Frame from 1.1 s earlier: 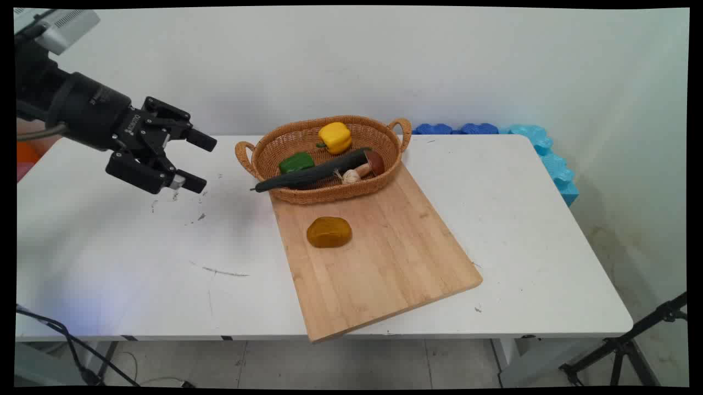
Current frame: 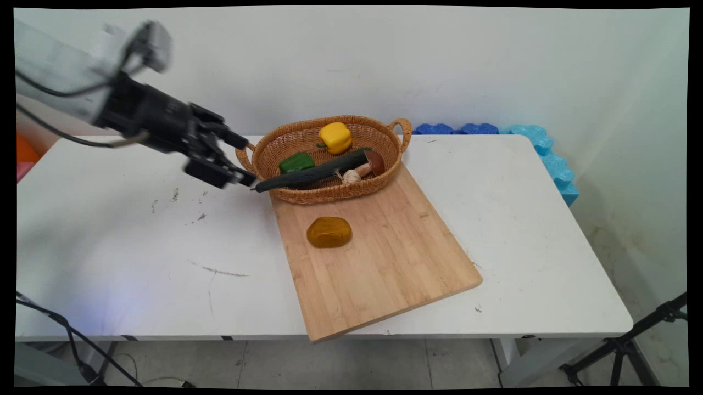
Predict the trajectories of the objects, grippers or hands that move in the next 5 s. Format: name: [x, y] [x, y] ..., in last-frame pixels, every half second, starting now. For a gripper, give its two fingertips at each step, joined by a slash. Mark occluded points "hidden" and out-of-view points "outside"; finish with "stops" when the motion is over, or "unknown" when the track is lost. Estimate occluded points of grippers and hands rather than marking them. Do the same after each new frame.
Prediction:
brown potato: [328, 232] [328, 232] [328, 232] [328, 231] [328, 230] [326, 219] [313, 180] [291, 147] [271, 119] [273, 127] [283, 136]
robot gripper: [256, 181]/[246, 146] [303, 206]/[291, 177] [328, 227]/[317, 202] [338, 239]/[328, 217] [338, 238]/[329, 219] [337, 228]/[328, 208] [326, 187]/[317, 169] [304, 152]/[296, 137] [285, 123]/[278, 110] [287, 129]/[279, 117] [298, 138]/[291, 126]

